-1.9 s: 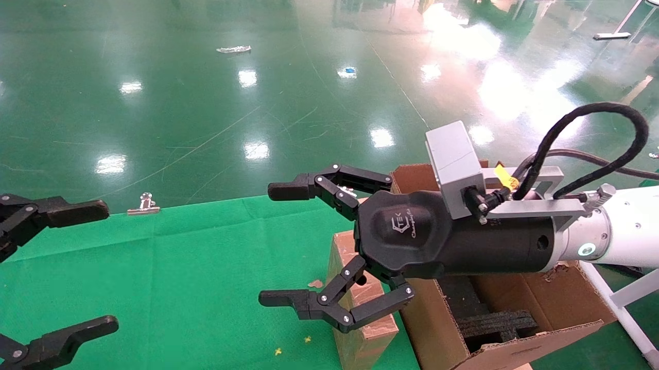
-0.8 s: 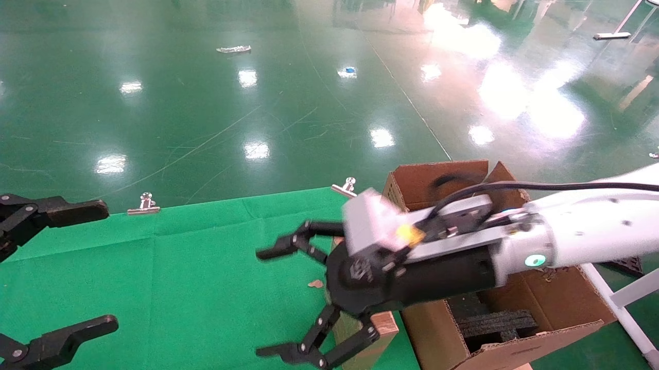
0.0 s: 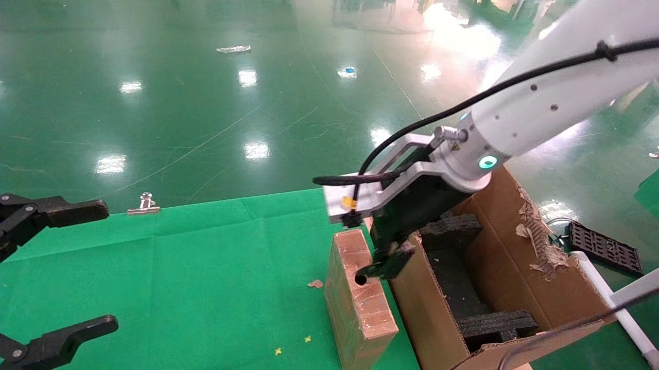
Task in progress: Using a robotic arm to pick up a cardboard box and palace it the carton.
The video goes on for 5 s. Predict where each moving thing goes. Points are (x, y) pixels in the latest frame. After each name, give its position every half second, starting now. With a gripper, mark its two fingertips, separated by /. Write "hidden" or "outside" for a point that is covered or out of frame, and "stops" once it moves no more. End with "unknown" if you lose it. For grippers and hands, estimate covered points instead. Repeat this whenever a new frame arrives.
small taped cardboard box: (357, 301) (357, 301) (357, 301) (358, 301) (359, 300) (364, 299) (360, 246) (389, 209) (455, 225) (521, 240) (514, 257)
robot's left gripper: outside/(23, 259) outside/(23, 259) outside/(23, 259) outside/(23, 259) outside/(23, 260) (35, 365)/(31, 264) (50, 337)/(47, 278) (57, 313)/(55, 296) (57, 307)/(56, 301) (57, 313)/(55, 296) (51, 336)/(47, 279)
robot's right gripper: (353, 289)/(341, 240) (379, 296)/(365, 248) (358, 294)/(371, 251) (346, 297)/(375, 268) (350, 305)/(377, 277) (356, 308)/(378, 286) (356, 268)/(366, 259) (418, 145)/(424, 140) (506, 191)/(513, 188) (521, 235)/(529, 233) (512, 257)/(519, 256)

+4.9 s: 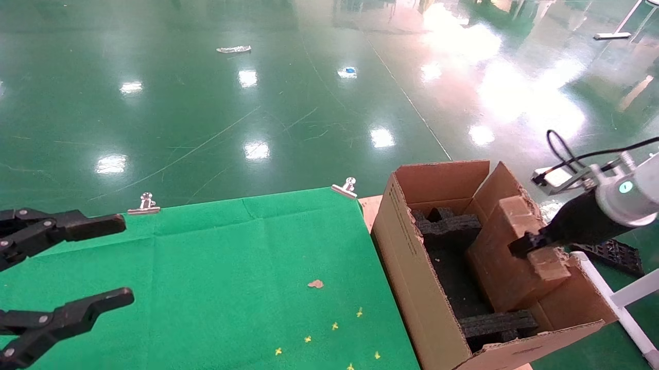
small taped cardboard box: (516, 255) (501, 268) (501, 271) (502, 272) (494, 279) (479, 287) stops
robot's left gripper: (52, 332)/(49, 282) (38, 361)/(33, 266) outside/(24, 260) stops
robot's right gripper: (515, 255)/(522, 253) (499, 272)/(506, 270) (503, 277)/(510, 275) (500, 273)/(513, 269) (490, 247)/(515, 240) (485, 148)/(517, 136) (469, 115)/(501, 99) (393, 148)/(416, 127) (330, 190)/(346, 158) (289, 236)/(300, 185) (275, 293)/(278, 213)

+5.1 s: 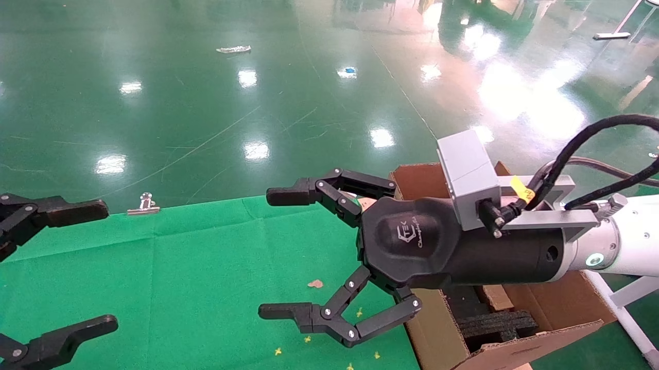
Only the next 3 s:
robot's left gripper: outside/(22, 259) outside/(22, 259) (33, 366)/(29, 262) (49, 339)/(45, 276) (56, 316)/(54, 292) (54, 323)/(52, 287) (45, 348)/(40, 271)

